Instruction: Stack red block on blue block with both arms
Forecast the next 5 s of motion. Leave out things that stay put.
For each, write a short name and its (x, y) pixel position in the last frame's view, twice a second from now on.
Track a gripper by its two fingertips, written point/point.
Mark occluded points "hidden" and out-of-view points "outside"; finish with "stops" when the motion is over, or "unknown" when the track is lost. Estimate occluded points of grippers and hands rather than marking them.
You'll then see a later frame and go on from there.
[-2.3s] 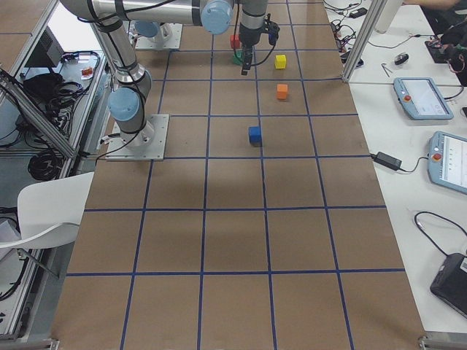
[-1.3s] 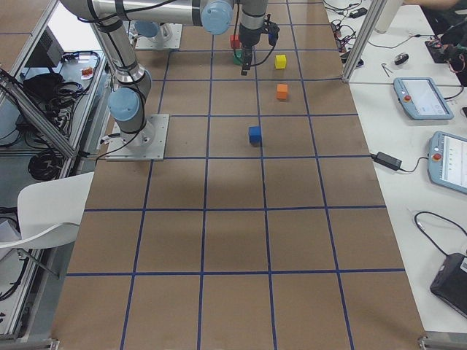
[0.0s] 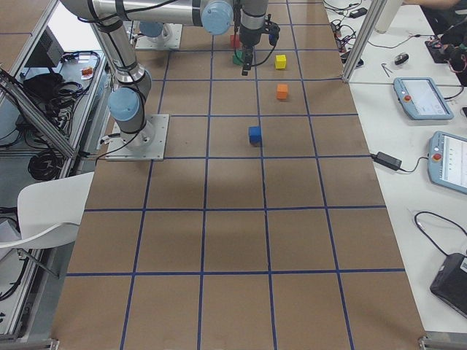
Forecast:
red block: (235, 42) hidden hidden hidden hidden (255, 72) (255, 75) stops
robot's left gripper: (234, 32)/(235, 41) (235, 38)/(236, 46) (243, 35)/(244, 40) (260, 34)/(260, 40) (260, 56)/(259, 62) (257, 73)/(256, 79) (261, 63)/(260, 74) (264, 23)/(263, 33) outside outside outside
robot's right gripper: (245, 60)/(245, 75) (244, 59)/(245, 75) (244, 59)/(245, 75) (245, 60)/(245, 75) (245, 60)/(245, 75) (245, 60)/(245, 75) (245, 60)/(245, 76) (247, 64)/(247, 79) (254, 62)/(253, 77) (257, 56)/(258, 70) (259, 56)/(257, 69)

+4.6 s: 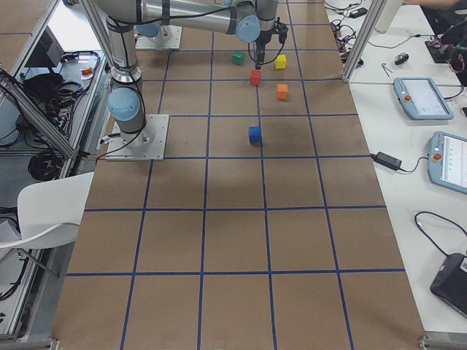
red block: (255, 78) (255, 78) (255, 78) (255, 78) (255, 78) (253, 79) (252, 79) (251, 82) (249, 99) (249, 112) (252, 118)
robot's right gripper: (258, 55)/(258, 69) (258, 57)/(257, 70) (256, 61)/(255, 74) (257, 66)/(255, 79) (256, 70)/(254, 81) (255, 72)/(254, 80) (256, 66)/(255, 74) (252, 75)/(251, 84) (248, 93)/(247, 101) (249, 107)/(250, 116) (252, 113)/(254, 122)

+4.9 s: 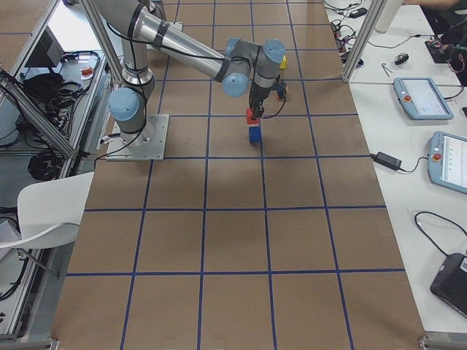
red block: (252, 117) (253, 122) (253, 124) stops
robot's right gripper: (251, 111)/(253, 120) (252, 116)/(255, 125) (252, 118)/(254, 127) (252, 119)/(254, 128) (252, 120)/(254, 129) (254, 121)/(255, 130) (254, 121)/(256, 130) (254, 120)/(256, 131) (256, 114)/(259, 130) (255, 97)/(257, 113) (252, 71)/(253, 86)

